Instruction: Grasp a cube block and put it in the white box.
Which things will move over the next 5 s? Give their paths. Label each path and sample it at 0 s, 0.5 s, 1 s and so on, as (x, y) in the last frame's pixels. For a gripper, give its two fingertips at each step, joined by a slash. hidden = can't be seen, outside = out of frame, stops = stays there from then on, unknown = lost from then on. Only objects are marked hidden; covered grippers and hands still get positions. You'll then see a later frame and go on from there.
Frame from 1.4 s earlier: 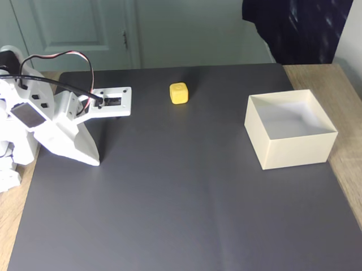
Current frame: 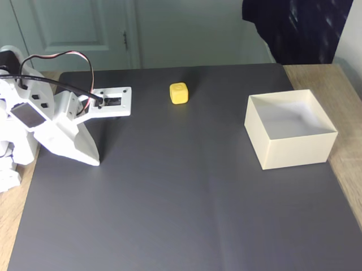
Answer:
gripper: (102, 163)/(103, 163) (102, 163)/(103, 163) (102, 163)/(103, 163) (102, 163)/(103, 163) (101, 165)/(102, 164) (102, 157)/(102, 157) (118, 129)/(118, 129) (162, 80)/(162, 80) (174, 74)/(174, 74) (186, 91)/(186, 91) (193, 89)/(200, 70)

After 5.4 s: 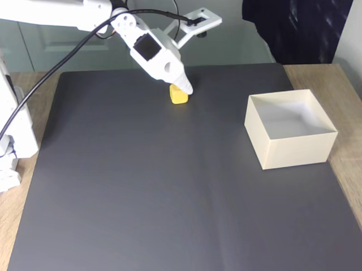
yellow cube: (179, 93) (179, 93) (179, 93) (179, 93) (179, 93) (187, 80) (195, 66) (219, 36) (268, 40) (293, 70) (301, 79)
gripper: (196, 92)/(205, 69) (190, 100)/(198, 77) (194, 99)/(201, 79) (196, 105)/(202, 89) (197, 106)/(200, 97) (199, 102)/(202, 93) (213, 71)/(215, 62) (241, 40)/(243, 29) (288, 45)/(291, 31) (316, 82)/(320, 69) (329, 93)/(333, 80)

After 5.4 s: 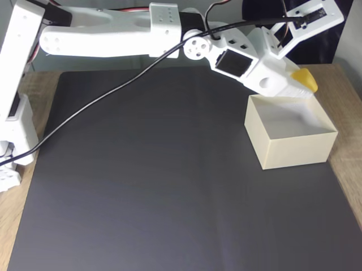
yellow cube: (303, 82) (290, 105) (279, 123) stops
gripper: (328, 93)/(333, 79) (328, 93)/(338, 66) (310, 72)/(310, 72) (254, 47)/(254, 47) (195, 75)/(195, 75) (164, 99)/(164, 99) (142, 112)/(142, 112) (135, 128)/(135, 128) (114, 148)/(114, 148) (103, 154)/(103, 154) (102, 155)/(102, 155)

